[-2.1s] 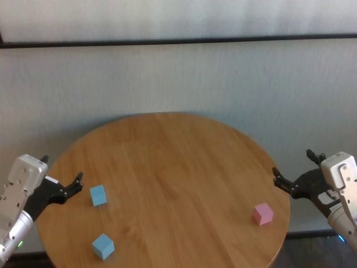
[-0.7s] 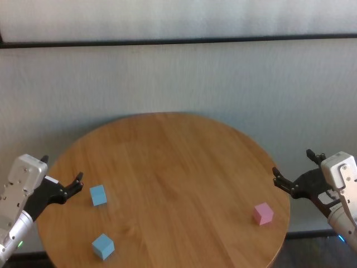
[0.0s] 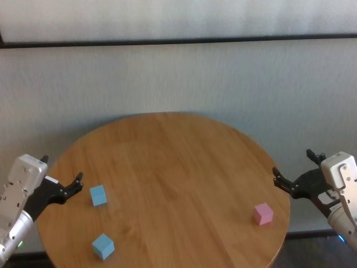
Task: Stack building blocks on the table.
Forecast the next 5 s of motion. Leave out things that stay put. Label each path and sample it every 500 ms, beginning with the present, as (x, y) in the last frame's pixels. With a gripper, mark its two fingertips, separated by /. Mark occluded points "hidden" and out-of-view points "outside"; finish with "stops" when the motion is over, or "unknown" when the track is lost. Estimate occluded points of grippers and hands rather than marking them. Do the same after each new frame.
robot's left gripper: (46, 153)/(78, 169) (52, 163)/(83, 179) (69, 187)/(95, 208) (85, 207)/(106, 232) (93, 214)/(114, 237) (95, 218)/(117, 240) (95, 222)/(117, 243) (95, 228)/(118, 248) (95, 233)/(118, 252) (94, 232)/(117, 252) (94, 231)/(116, 250)

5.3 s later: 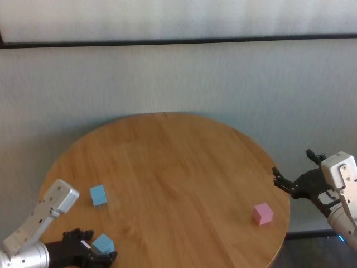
light blue cube: (103, 247) (103, 245) (102, 244) (114, 239) (133, 232) (152, 225) (164, 223) (166, 223) (165, 224) (167, 225) (168, 226)
robot's left gripper: (95, 232)/(115, 250) (98, 234)/(112, 247) (101, 236)/(110, 245) (116, 230)/(124, 239) (143, 222)/(151, 231) (158, 218)/(165, 227) (165, 216)/(172, 226) (167, 216)/(174, 226) (165, 214)/(175, 228) (157, 194)/(175, 215) (111, 153)/(138, 170)

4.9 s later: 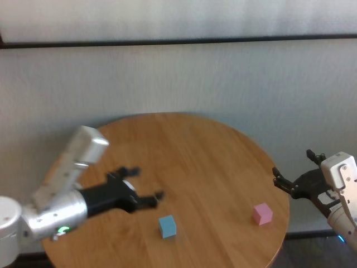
robot's left gripper: (124, 160)/(149, 178) (65, 144)/(97, 154) (56, 146)/(89, 154) (59, 146)/(92, 155) stops
robot's right gripper: (275, 169)/(306, 153) (274, 169)/(305, 153) (274, 175)/(305, 162) (264, 194)/(295, 183) (252, 205)/(282, 194) (248, 211)/(277, 199) (248, 212)/(277, 201) (248, 211)/(276, 202) (250, 210)/(274, 202) (254, 208)/(269, 203) (256, 207)/(267, 203)

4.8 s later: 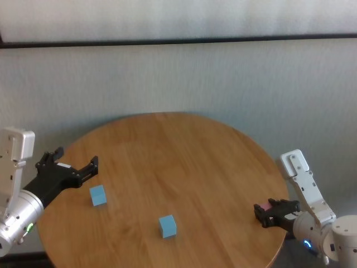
pink cube: (266, 213) (266, 212) (238, 202) (207, 204) (180, 212) (171, 211) (168, 210) stops
robot's right gripper: (256, 208)/(268, 204) (250, 203)/(261, 199) (220, 195)/(230, 189) (187, 203)/(196, 194) (163, 211)/(171, 202) (154, 211)/(162, 202) stops

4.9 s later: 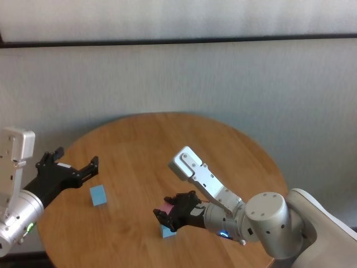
robot's left gripper: (61, 146)/(94, 155) (61, 146)/(94, 155) (61, 146)/(94, 155) (61, 146)/(94, 155) (61, 146)/(94, 155) (65, 150)/(97, 159) (79, 167)/(111, 174) (83, 178)/(115, 185) (79, 179)/(111, 187) (79, 180)/(110, 187) (82, 180)/(113, 187)
robot's right gripper: (155, 213)/(163, 204) (152, 215)/(165, 202) (149, 212)/(169, 192) (166, 171)/(192, 151) (211, 126)/(241, 111) (223, 118)/(254, 103) stops

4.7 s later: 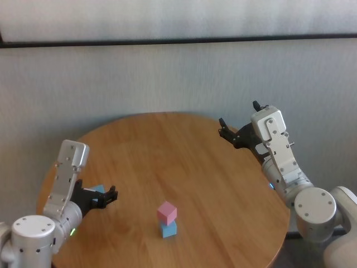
light blue cube: (98, 195) (98, 195) (98, 195) (98, 195) (98, 195) (99, 195) (99, 195) (100, 195) (103, 190) (109, 188) (127, 195)
robot's left gripper: (81, 180)/(111, 187) (83, 181)/(113, 188) (83, 185)/(113, 192) (84, 187)/(114, 193) (84, 188)/(113, 193) (86, 188)/(111, 192) (90, 189)/(107, 192) (91, 188)/(107, 191) (93, 184)/(109, 188) (105, 175)/(120, 182) (125, 178)/(137, 189)

